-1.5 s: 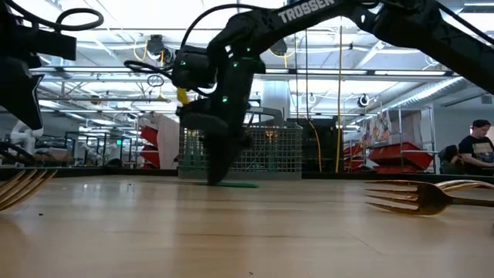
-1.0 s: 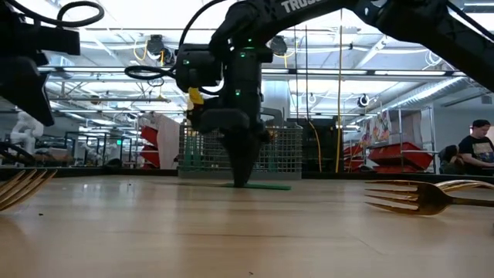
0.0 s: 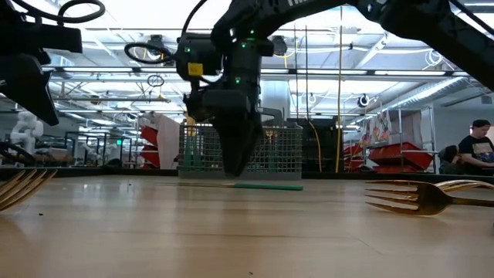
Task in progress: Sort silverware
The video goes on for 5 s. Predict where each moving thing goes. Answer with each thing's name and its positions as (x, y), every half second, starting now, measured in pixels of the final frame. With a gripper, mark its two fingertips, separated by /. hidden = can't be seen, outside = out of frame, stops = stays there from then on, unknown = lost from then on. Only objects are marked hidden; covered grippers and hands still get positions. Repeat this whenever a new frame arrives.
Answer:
gold knife with green handle: (240, 186) (240, 186) (240, 186) (220, 181) (198, 154) (177, 114) (179, 88) (194, 100) (193, 126) (197, 132) (199, 133)
robot's left gripper: (55, 123)/(54, 124) (55, 123)/(54, 124) (55, 123)/(54, 124) (58, 122)/(58, 123) (58, 122)/(58, 123) (63, 121)/(62, 122) (68, 119)/(68, 120) (70, 118)/(70, 119) (71, 118)/(71, 119) stops
robot's right gripper: (230, 173)/(237, 175) (239, 209)/(242, 208) (238, 205)/(238, 205) (217, 180)/(217, 180) (186, 163)/(186, 163) (173, 107)/(173, 107) (176, 77)/(176, 77) (195, 90)/(195, 90) (189, 103)/(190, 104) (186, 88)/(192, 91) (240, 22)/(244, 26)

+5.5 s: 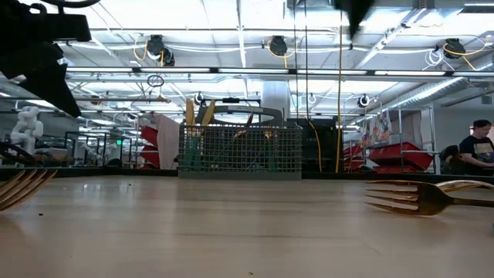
gold knife with green handle: (488, 188) (488, 188) (488, 188) (488, 188) (487, 188) (485, 178) (439, 170) (364, 167) (295, 152) (266, 120) (249, 63)
robot's left gripper: (77, 115)/(78, 116) (78, 115)/(78, 116) (77, 115)/(77, 116) (74, 117)/(74, 118) (74, 117)/(74, 118) (75, 116)/(75, 117) (81, 113)/(81, 114) (81, 113)/(81, 114) (84, 111)/(85, 112) (93, 110)/(94, 110) (96, 109)/(97, 109)
robot's right gripper: (345, 35)/(344, 41) (439, 95)/(447, 102) (492, 138)/outside outside outside outside (446, 175)/(446, 175) (340, 166)/(340, 166) (280, 147)/(280, 147) (260, 114)/(260, 114) (247, 56)/(247, 56)

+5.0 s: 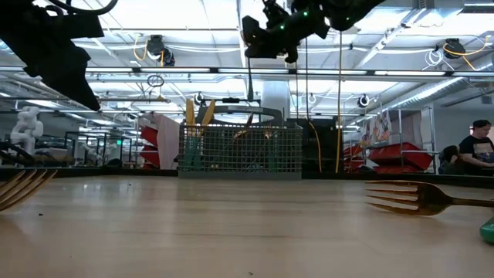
gold knife with green handle: (249, 63) (228, 79) (215, 100) (215, 113) (215, 128) (214, 137) stops
robot's right gripper: (247, 56)/(247, 56) (227, 68)/(227, 68) (215, 94)/(215, 94) (216, 105)/(219, 107) (215, 105)/(220, 108) (213, 107)/(222, 111) (217, 43)/(224, 51) (317, 54)/(314, 68) (402, 63)/(386, 87) (424, 163)/(404, 168) (436, 208)/(423, 206)

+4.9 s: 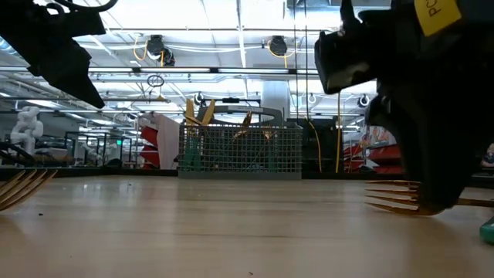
gold fork with green handle: (479, 202) (478, 202) (401, 144) (285, 102) (254, 80) (259, 90) (259, 118) (258, 131) (257, 143) stops
robot's right gripper: (435, 201)/(419, 199) (437, 211)/(436, 211) (355, 137)/(355, 137) (252, 83)/(252, 83) (247, 65)/(247, 65) (257, 74)/(257, 74) (253, 101)/(253, 101) (253, 107)/(254, 107) (250, 110)/(254, 111) (268, 33)/(271, 36) (378, 46)/(373, 52)

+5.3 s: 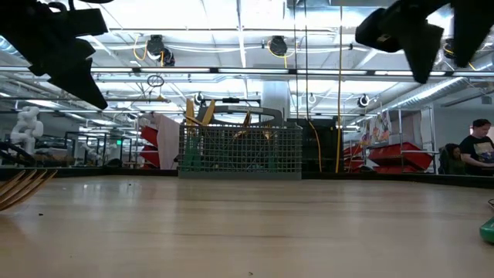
gold knife with green handle: (489, 230) (489, 230) (489, 230) (486, 223) (448, 204) (377, 175) (303, 120) (260, 76) (241, 76) (226, 82) (218, 82)
robot's right gripper: (452, 65)/(420, 79) outside/(466, 122) outside/(483, 215) outside (476, 221)/(476, 221) (358, 179)/(358, 179) (293, 127)/(293, 127) (260, 74)/(260, 74) (241, 83)/(241, 83) (216, 79)/(216, 79) (213, 85)/(213, 85)

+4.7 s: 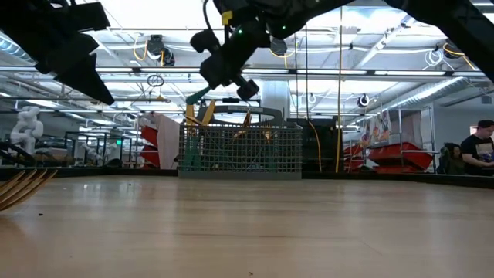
gold knife with green handle: (219, 81) (215, 80) (209, 82) (205, 96) (202, 113) (202, 120) stops
robot's left gripper: (111, 103)/(112, 103) (111, 103)/(112, 103) (111, 103)/(112, 103) (112, 102)/(113, 102) (116, 98)/(117, 98) (116, 98)/(117, 98) (114, 100)/(115, 100) (112, 102)/(113, 103) (78, 125)/(78, 126) outside outside
robot's right gripper: (213, 85)/(213, 85) (212, 87)/(212, 87) (208, 83)/(208, 83) (201, 102)/(201, 102) (203, 114)/(202, 114) (206, 115)/(198, 109) (218, 84)/(210, 74) (252, 28)/(256, 19) outside (245, 28)/(243, 37) (249, 25)/(245, 34)

